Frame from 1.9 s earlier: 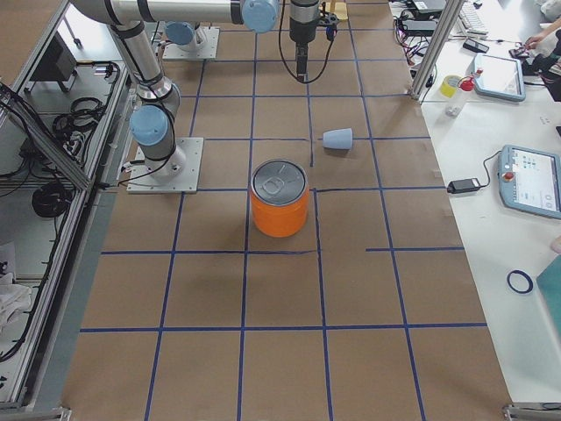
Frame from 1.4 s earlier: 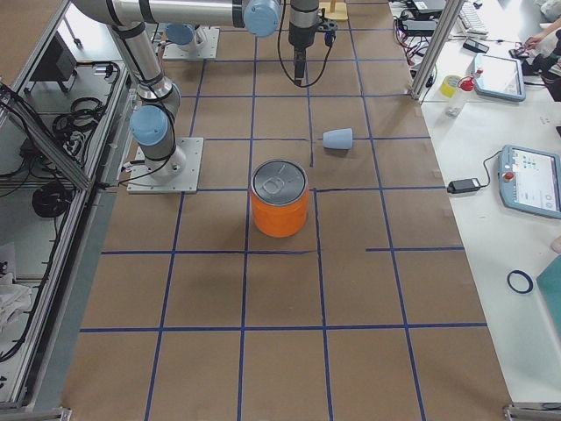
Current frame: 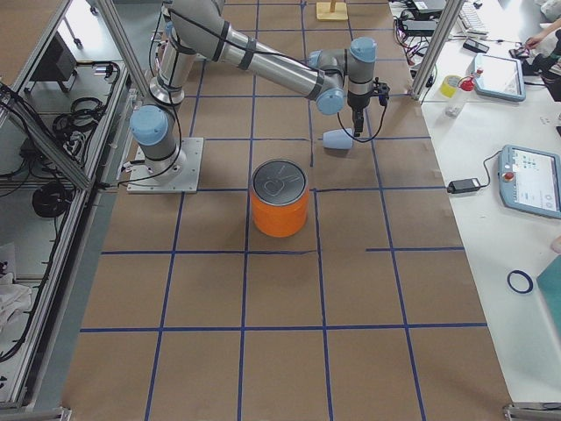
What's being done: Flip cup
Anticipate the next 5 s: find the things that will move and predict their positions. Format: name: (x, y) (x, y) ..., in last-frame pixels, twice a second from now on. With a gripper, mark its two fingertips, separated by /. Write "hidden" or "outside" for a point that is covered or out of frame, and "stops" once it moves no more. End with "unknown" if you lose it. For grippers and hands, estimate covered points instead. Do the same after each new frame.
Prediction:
pale blue cup: (337, 139) (337, 139) (337, 139) (337, 139) (338, 133) (338, 127) (338, 121) (329, 99) (319, 77) (316, 77) (316, 80)
robot's right gripper: (355, 122)/(357, 138) (351, 126)/(353, 143) (346, 130)/(349, 146) (345, 131)/(347, 148) (344, 132)/(346, 149) (345, 134)/(346, 148) (346, 115)/(349, 130) (333, 86)/(341, 99) (318, 70)/(332, 78) (309, 74)/(326, 76) (308, 77)/(325, 78)

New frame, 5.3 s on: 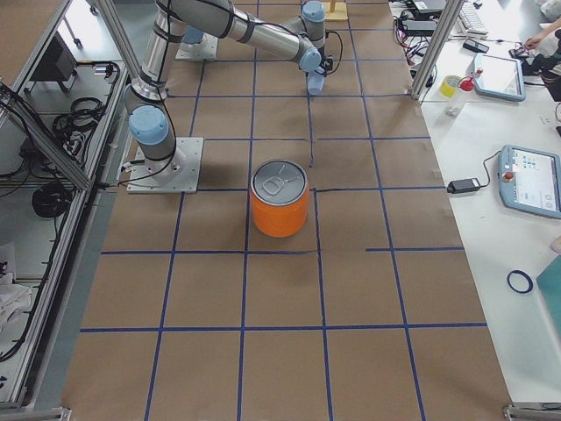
robot's left gripper: outside outside outside outside outside/(302, 2) (313, 23)/(317, 29) (319, 48)/(321, 53) (318, 64)/(320, 68) (315, 71)/(318, 74) (313, 75)/(316, 78) (315, 78)/(317, 79)
robot's right gripper: (308, 78)/(325, 79) (308, 78)/(327, 78) (311, 70)/(331, 70) (314, 63)/(334, 68) (315, 64)/(332, 75) (295, 59)/(308, 75) (295, 59)/(302, 75) (296, 59)/(303, 75) (299, 58)/(301, 75) stops

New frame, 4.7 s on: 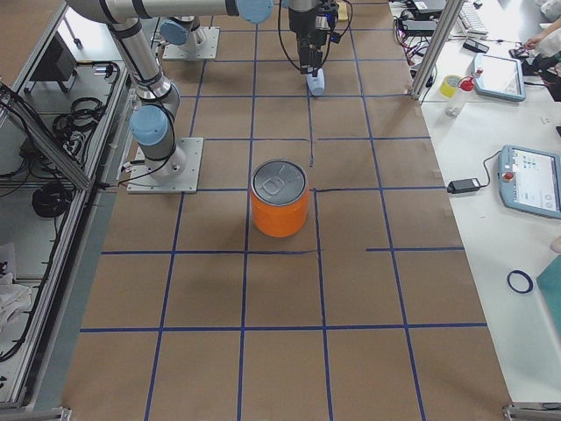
pale blue cup: (316, 82) (317, 79) (321, 69) (327, 51) (332, 32) (335, 27) (335, 32) stops
robot's left gripper: (313, 77)/(316, 79) (317, 76)/(319, 78) (324, 69)/(325, 70) (328, 55)/(328, 55) (334, 36)/(334, 37) (337, 32)/(337, 33) (337, 37)/(337, 38) (336, 39)/(337, 40) (334, 26)/(336, 34) outside/(325, 6) outside

